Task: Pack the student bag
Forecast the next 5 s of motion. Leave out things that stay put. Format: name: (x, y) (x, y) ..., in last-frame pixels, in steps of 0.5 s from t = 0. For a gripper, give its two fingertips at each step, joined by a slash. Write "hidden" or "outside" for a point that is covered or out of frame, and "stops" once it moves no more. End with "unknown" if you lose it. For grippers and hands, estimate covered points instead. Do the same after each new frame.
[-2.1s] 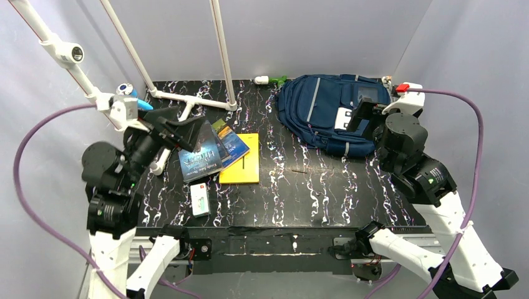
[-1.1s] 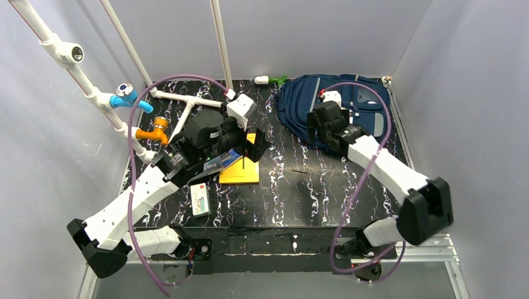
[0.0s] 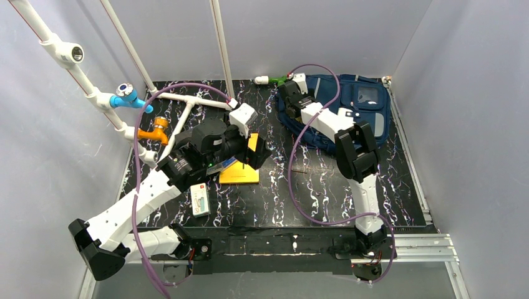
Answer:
navy blue backpack: (333, 113) (334, 113) (333, 122) (330, 134) (330, 142) (330, 146) (329, 149) stops
robot's left gripper: (251, 133)/(271, 150) (254, 135)/(273, 152) (261, 141)/(281, 153) (273, 158)/(293, 150) (275, 153)/(293, 144) (287, 151)/(288, 151) (286, 151)/(287, 151) stops
robot's right gripper: (300, 110)/(314, 109) (307, 111)/(307, 111) (317, 112)/(317, 112) (326, 131)/(327, 131) (329, 138)/(329, 138) (328, 142)/(331, 142) (328, 152)/(349, 152) (333, 172)/(349, 174) (326, 173)/(336, 175) (324, 174)/(334, 175) (322, 179)/(326, 180)

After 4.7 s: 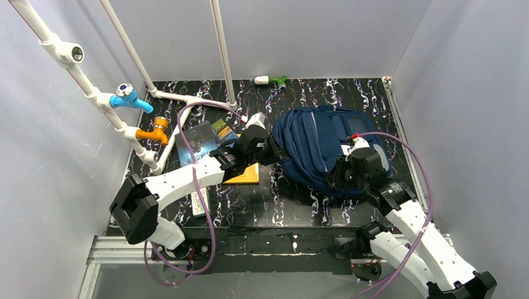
navy blue backpack: (330, 151) (330, 152) (330, 154) (329, 154) (327, 153) (324, 147) (319, 138) (319, 137) (322, 140) (326, 144) (328, 145)
robot's right gripper: (325, 177)/(329, 177) (322, 180)/(323, 180) (312, 175)/(312, 175) (296, 165)/(296, 165) (293, 149)/(293, 149) (295, 113)/(295, 114) (285, 98)/(285, 99) (276, 96)/(279, 100) (292, 116)/(308, 116) (305, 153)/(325, 144) (305, 149)/(328, 141)

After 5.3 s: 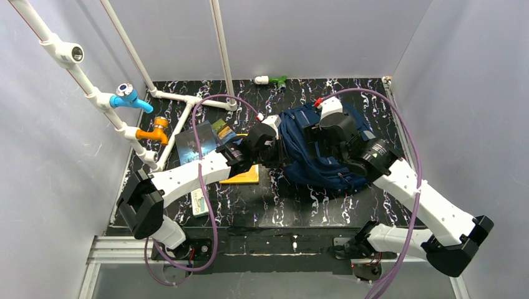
robot's left gripper: (289, 162)/(290, 162) (288, 162)/(289, 162) (288, 162)/(289, 162) (288, 163)/(289, 163) (288, 163)/(289, 163) (280, 168)/(285, 168) (250, 165)/(272, 173) (199, 198)/(223, 194) (187, 203)/(211, 196) (192, 210)/(213, 202) (204, 207)/(217, 204)
robot's right gripper: (309, 144)/(333, 137) (312, 151)/(331, 144) (323, 146)/(332, 143) (317, 154)/(327, 149) (335, 147)/(337, 146) (334, 149)/(336, 148) (333, 149)/(335, 148) (331, 150)/(333, 149) stops

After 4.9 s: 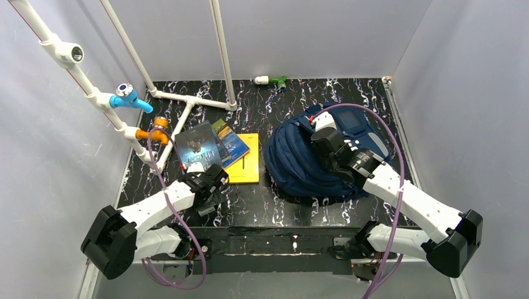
small white rectangular case: (203, 199) (218, 201) hidden hidden hidden (246, 199) (246, 199) hidden (274, 172) (279, 169) (287, 164)
robot's left gripper: (197, 209)/(213, 203) (214, 210)/(227, 208) (229, 209)/(247, 215) (237, 206)/(259, 215) (236, 203)/(255, 203) (237, 204)/(253, 205) (238, 204)/(254, 206) (238, 203)/(250, 206) (257, 184)/(268, 192) (290, 178)/(300, 187) (289, 168)/(300, 174)

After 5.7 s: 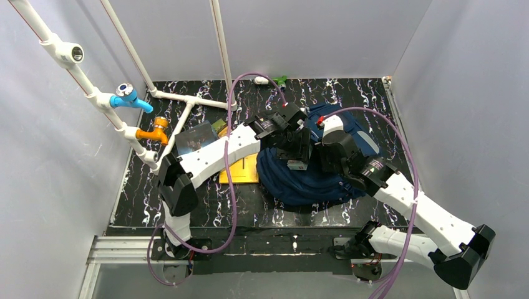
navy blue backpack: (317, 156) (315, 157) (315, 157) (315, 157) (315, 158) (315, 158) (315, 159) (316, 160) (315, 161) (313, 164) (315, 168)
small white rectangular case: (298, 158) (302, 158) (308, 159) (313, 159) (314, 159) (315, 159) (316, 161) (316, 163) hidden hidden hidden
robot's left gripper: (294, 159)/(306, 161) (296, 155)/(310, 155) (292, 159)/(315, 156) (294, 161)/(301, 161) (313, 168)/(317, 168) (293, 162)/(305, 163) (270, 160)/(282, 159) (280, 162)/(288, 160) (285, 160)/(285, 160) (286, 162)/(286, 162) (287, 164)/(288, 164)
robot's right gripper: (322, 155)/(324, 154) (320, 155)/(322, 155) (320, 156)/(322, 156) (321, 156)/(323, 155) (321, 156)/(322, 156) (321, 156)/(323, 156) (322, 159)/(324, 158) (321, 161)/(322, 161) (311, 168)/(319, 165) (287, 150)/(301, 145) (277, 134)/(284, 131)

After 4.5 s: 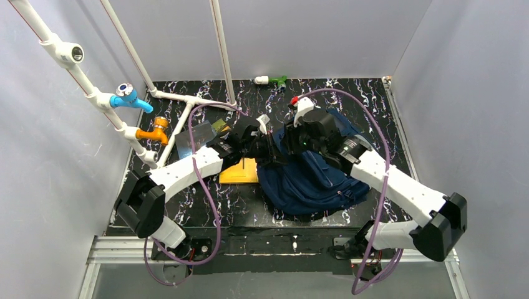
navy blue backpack: (313, 164) (315, 168) (315, 168) (313, 168) (312, 168) (309, 166) (304, 161) (301, 158) (299, 154) (296, 148) (296, 147)
robot's left gripper: (287, 163)/(287, 163) (288, 163)/(288, 163) (287, 164)/(288, 164) (286, 164)/(286, 164) (283, 165)/(283, 165) (278, 161)/(278, 161) (272, 151)/(272, 151) (270, 148)/(271, 148) (267, 147)/(267, 147) (262, 139)/(262, 139) (262, 139)/(262, 139)
robot's right gripper: (281, 142)/(289, 139) (277, 131)/(282, 129) (275, 137)/(279, 135) (277, 136)/(277, 136) (281, 150)/(281, 150) (288, 167)/(288, 167) (292, 176)/(292, 176) (293, 178)/(293, 178) (301, 192)/(302, 192) (297, 194)/(307, 192) (290, 174)/(298, 172)

